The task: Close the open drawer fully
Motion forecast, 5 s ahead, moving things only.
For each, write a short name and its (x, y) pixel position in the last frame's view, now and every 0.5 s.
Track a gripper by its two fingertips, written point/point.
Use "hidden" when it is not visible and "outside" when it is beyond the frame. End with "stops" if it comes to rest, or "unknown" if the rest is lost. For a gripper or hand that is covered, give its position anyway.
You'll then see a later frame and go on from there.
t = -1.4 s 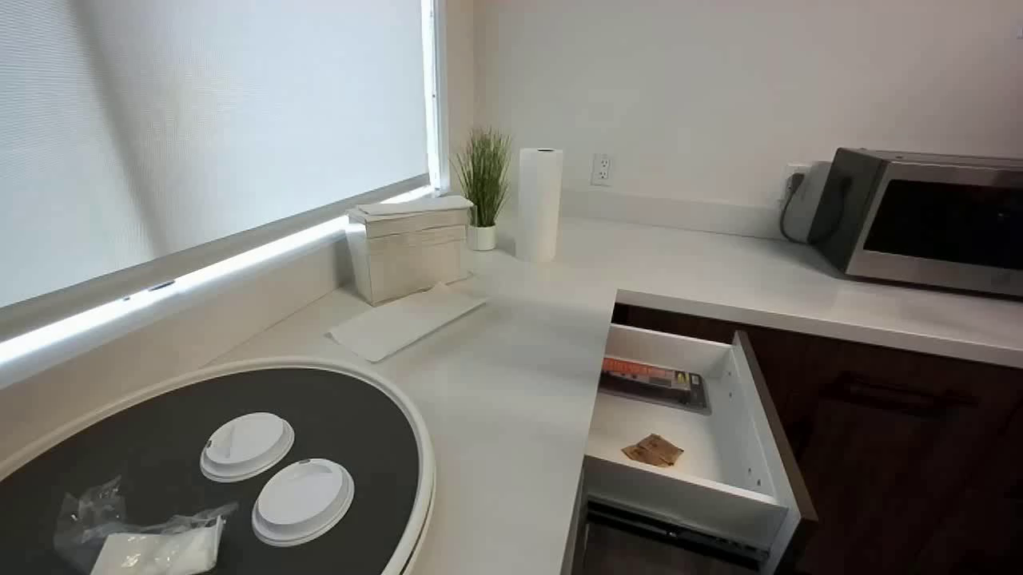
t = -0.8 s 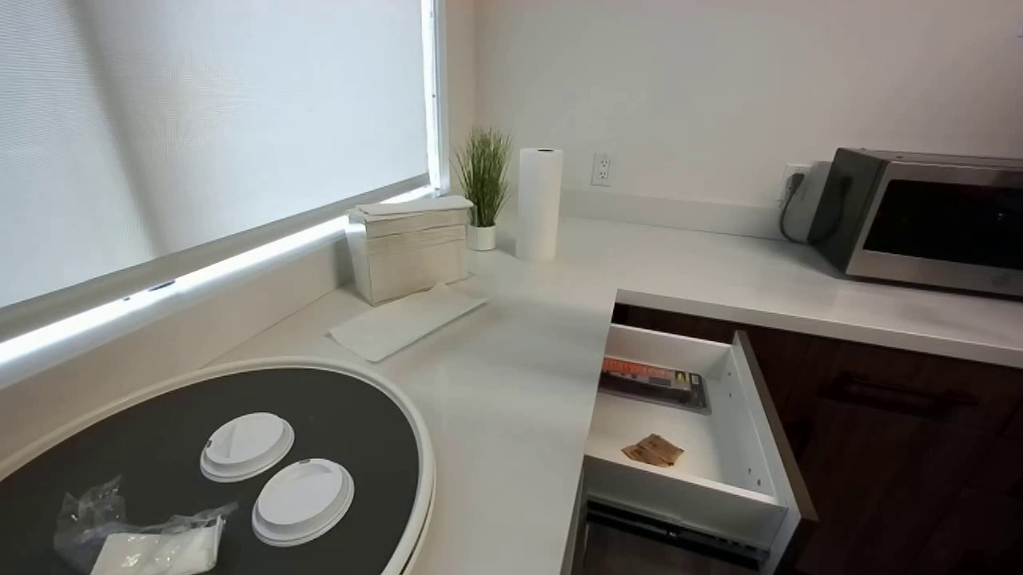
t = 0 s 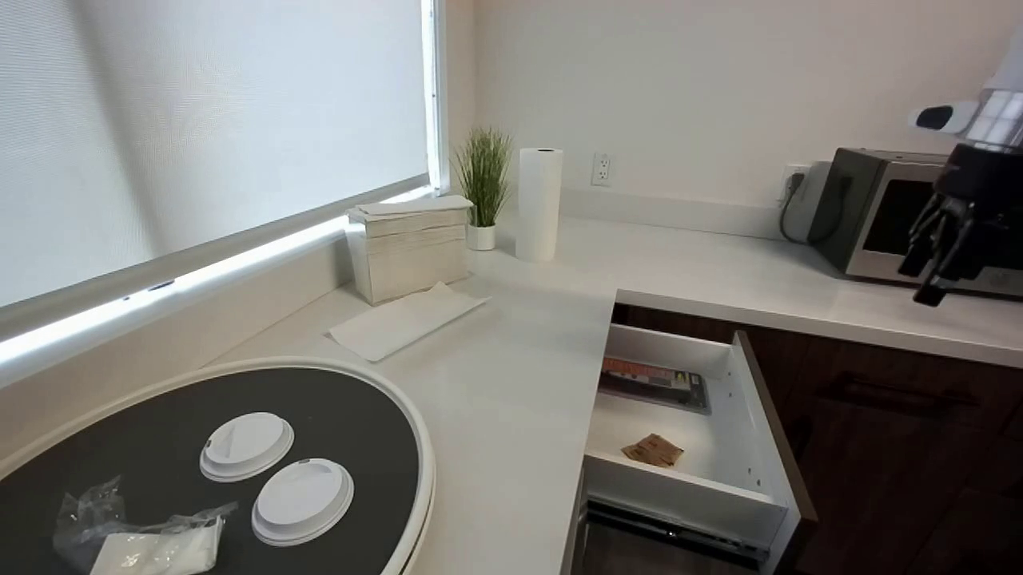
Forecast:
white drawer with dark wood front: (681, 428) (681, 428) (681, 428) (681, 428) (680, 428) (670, 425) (636, 420) (597, 414) (572, 410) (566, 409) (542, 406)
gripper: (907, 275)/(924, 303) (835, 338)/(840, 352) (812, 388)/(812, 388) (807, 389)/(807, 389) (787, 409)/(787, 410) (765, 416)/(765, 416) (727, 406)/(727, 406) (680, 391)/(680, 392) (658, 384)/(658, 385) (653, 383)/(653, 384) (627, 379)/(627, 379)

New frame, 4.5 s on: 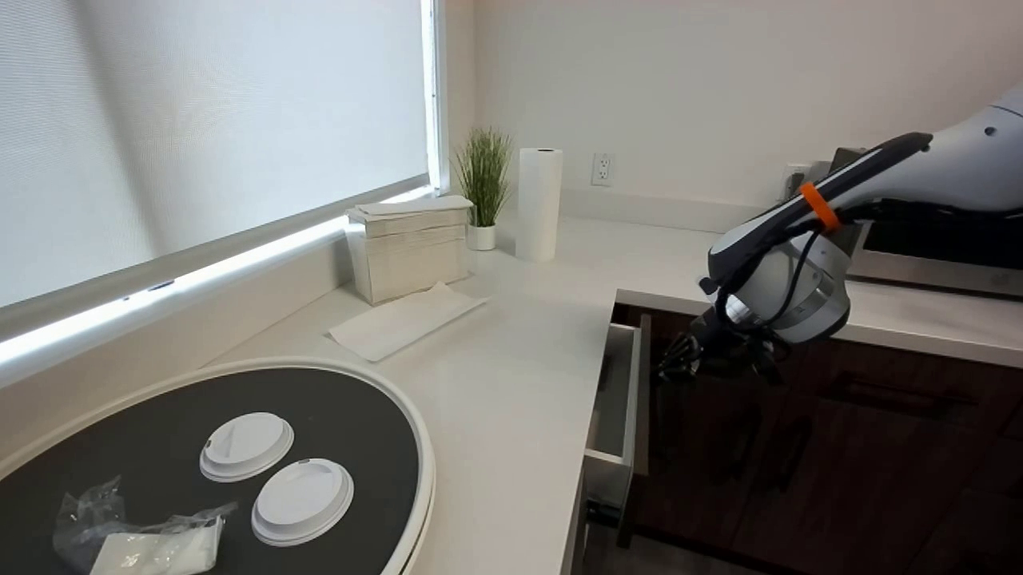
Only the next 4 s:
white drawer with dark wood front: (566, 409) (541, 406) (526, 403) stops
gripper: (652, 383)/(652, 383) (625, 379)/(625, 379) (607, 378)/(607, 379) (600, 378)/(600, 378) (600, 378)/(600, 379) (617, 374)/(616, 379) (670, 342)/(663, 359) (732, 326)/(714, 339) (780, 313)/(749, 313)

